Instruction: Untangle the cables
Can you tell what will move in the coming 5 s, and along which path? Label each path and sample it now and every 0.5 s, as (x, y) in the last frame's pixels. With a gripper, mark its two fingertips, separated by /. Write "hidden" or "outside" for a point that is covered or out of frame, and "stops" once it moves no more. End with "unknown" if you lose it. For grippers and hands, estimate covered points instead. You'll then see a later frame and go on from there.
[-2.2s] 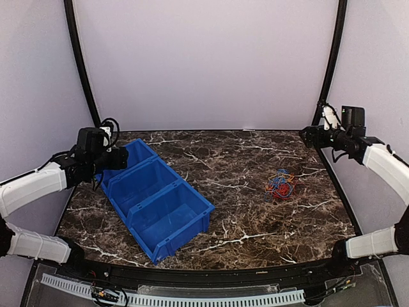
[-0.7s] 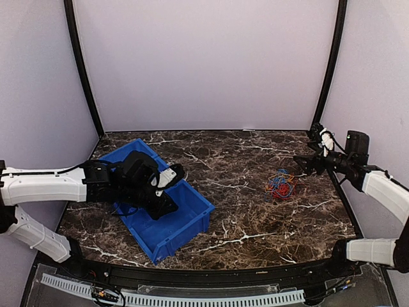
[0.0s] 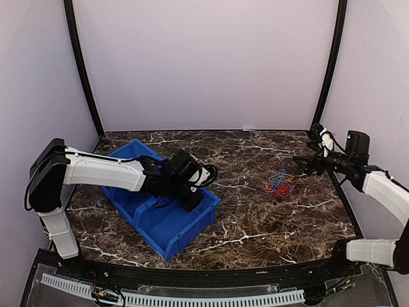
blue three-compartment bin: (158, 198) (167, 187) (171, 181) stops
short yellow cable: (279, 182) (279, 182) (279, 182) (279, 182) (279, 182) (265, 202) (254, 217) stops
long yellow cable: (278, 184) (278, 184) (278, 184) (278, 184) (278, 184) (264, 205) (253, 222) stops
red cable: (282, 189) (282, 189) (282, 189) (282, 189) (282, 189) (273, 208) (267, 222) stops
blue cable: (279, 184) (279, 184) (279, 184) (279, 184) (279, 184) (268, 206) (259, 223) stops
robot's left gripper: (199, 200)/(199, 201) (207, 156)/(207, 156) (221, 155)/(222, 156) (205, 167)/(218, 180) (207, 191)/(219, 204) (206, 188)/(218, 201) (208, 189)/(219, 202) (229, 204)/(234, 213) (235, 210)/(241, 220) (236, 208)/(243, 219) (237, 193)/(248, 206)
robot's right gripper: (294, 158)/(307, 144) (292, 162)/(305, 148) (293, 161)/(306, 147) (289, 156)/(302, 145) (273, 180)/(284, 169) (256, 215)/(258, 203) (262, 207)/(260, 186) (264, 204)/(265, 192) (264, 207)/(266, 198) (266, 203)/(266, 203) (264, 193)/(264, 193)

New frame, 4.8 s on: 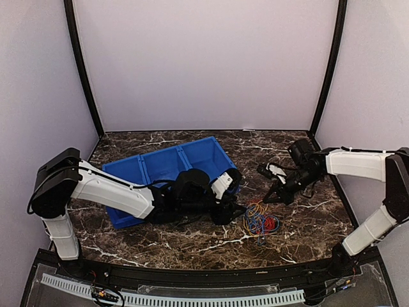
short yellow cable: (254, 215) (254, 214) (253, 213) (244, 215) (236, 210) (226, 189) (224, 193) (222, 199) (202, 194) (175, 172) (83, 88)
long yellow cable: (253, 221) (251, 220) (250, 219) (242, 222) (236, 220) (231, 205) (234, 214) (234, 216) (231, 217) (224, 221) (217, 220)
red cable: (267, 222) (266, 219) (264, 216) (252, 217) (245, 218) (239, 221) (247, 218) (247, 216) (248, 220) (242, 224) (231, 226)
blue cable: (259, 223) (260, 222) (261, 221) (256, 224) (249, 225) (236, 217) (242, 222) (243, 224) (243, 226) (235, 226) (223, 227)
robot's left gripper: (236, 199)/(245, 211) (245, 185)/(254, 198) (258, 191)/(259, 192) (247, 200)/(248, 200) (236, 187)/(236, 187) (213, 143)/(213, 143) (204, 161)/(205, 161) (199, 178)/(199, 178) (175, 170)/(175, 170) (155, 144)/(155, 144) (61, 46)/(61, 46)
robot's right gripper: (264, 201)/(264, 200) (265, 188)/(265, 188) (264, 189)/(264, 189) (254, 213)/(252, 196) (243, 217)/(243, 211) (241, 215)/(241, 214) (248, 209)/(248, 203) (245, 211)/(244, 190) (226, 220)/(225, 205) (214, 211)/(214, 210) (218, 221)/(218, 217)

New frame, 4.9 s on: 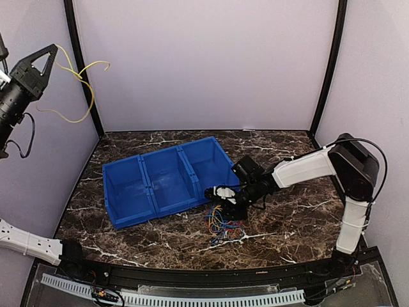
short yellow cable: (77, 85) (127, 108) (119, 149) (125, 174) (129, 190) (131, 197) stops
long yellow cable: (217, 219) (221, 220) (238, 219) (245, 216) stops
red cable: (231, 226) (234, 226) (251, 224) (254, 221) stops
blue cable: (222, 226) (229, 227) (247, 226) (251, 223) stops
robot's left gripper: (62, 47)/(62, 47) (104, 70)/(104, 70) (104, 105)/(104, 105) (111, 134)/(111, 134) (115, 157)/(115, 157) (115, 172)/(128, 173) (123, 150)/(136, 152) (190, 181)/(200, 190) (217, 193)/(227, 200) (222, 193)/(232, 200) (224, 198)/(234, 204)
robot's right gripper: (218, 221)/(218, 217) (223, 223)/(223, 219) (245, 219)/(245, 214) (255, 202)/(254, 181) (256, 200)/(258, 181) (254, 202)/(256, 184) (253, 197)/(257, 179) (254, 200)/(258, 185) (254, 206)/(256, 196) (252, 205)/(253, 198) (251, 204)/(251, 202)

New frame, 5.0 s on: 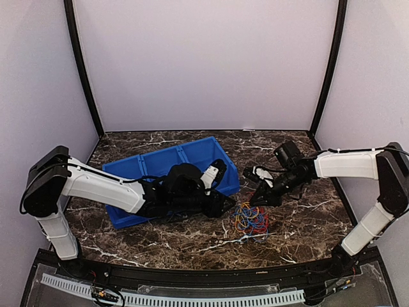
long yellow cable: (245, 216) (247, 212) (249, 210) (249, 210) (243, 213) (243, 213) (244, 212) (245, 212) (246, 209) (247, 206) (240, 206)
robot's left gripper: (225, 198)/(235, 204) (233, 197)/(242, 204) (242, 197)/(246, 201) (245, 199)/(245, 200) (237, 203)/(237, 203) (232, 201)/(238, 204) (234, 200)/(240, 203) (234, 200)/(240, 204) (238, 198)/(245, 205) (240, 192)/(246, 198) (241, 194)/(241, 194)
robot's right gripper: (251, 204)/(251, 202) (253, 192)/(253, 192) (254, 193)/(254, 193) (254, 193)/(254, 193) (252, 203)/(251, 188) (250, 197)/(254, 188) (252, 201)/(254, 198) (254, 197)/(254, 197) (255, 189)/(255, 189) (253, 194)/(253, 194) (246, 196)/(245, 189)

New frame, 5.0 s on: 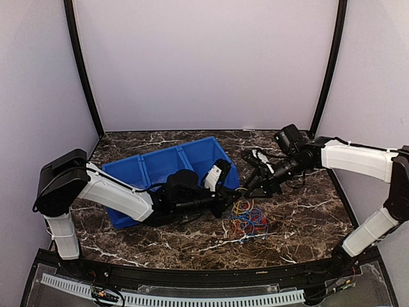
long yellow cable: (240, 206) (233, 208) (215, 181) (197, 172) (175, 143) (141, 144) (130, 99) (104, 126) (114, 161) (114, 156) (114, 160)
red cable: (251, 222) (252, 223) (254, 222) (250, 214) (247, 212) (247, 212) (249, 210) stops
blue cable: (249, 223) (248, 223) (248, 223) (247, 217) (245, 214) stops
robot's left gripper: (240, 194)/(241, 195) (224, 188)/(224, 188) (193, 147)/(193, 147) (162, 135)/(163, 135) (123, 82)/(123, 82) (114, 78)/(114, 78) (48, 10)/(48, 9) (82, 49)/(82, 49) (85, 80)/(86, 80) (100, 87)/(101, 87) (99, 87)/(99, 87)
robot's right gripper: (245, 197)/(243, 189) (237, 208)/(237, 206) (237, 213)/(237, 211) (237, 208)/(237, 207) (240, 212)/(241, 209) (243, 211)/(243, 210) (244, 209)/(245, 209) (244, 210)/(246, 208) (250, 192)/(252, 182) (267, 180)/(276, 164) (269, 176)/(278, 160)

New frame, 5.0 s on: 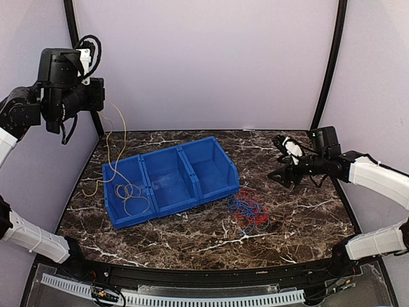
long yellow cable: (114, 160) (126, 177) (125, 182) (123, 179) (122, 176) (122, 177) (129, 191) (130, 194) (131, 190) (131, 191) (131, 195)
robot's left gripper: (99, 87)/(99, 87) (104, 108)/(104, 108) (106, 125)/(106, 125) (115, 147)/(115, 147) (117, 154)/(117, 154) (106, 126)/(107, 126) (121, 162)/(121, 162) (119, 178)/(128, 179) (111, 146)/(126, 147) (118, 173)/(132, 174) (122, 188)/(135, 186)
robot's right gripper: (269, 176)/(278, 160) (267, 179)/(275, 163) (266, 181)/(274, 165) (266, 183)/(273, 168) (265, 184)/(273, 169) (265, 185)/(273, 169) (265, 189)/(271, 174) (265, 190)/(271, 176) (265, 191)/(271, 176) (264, 193)/(270, 178) (264, 194)/(270, 179)

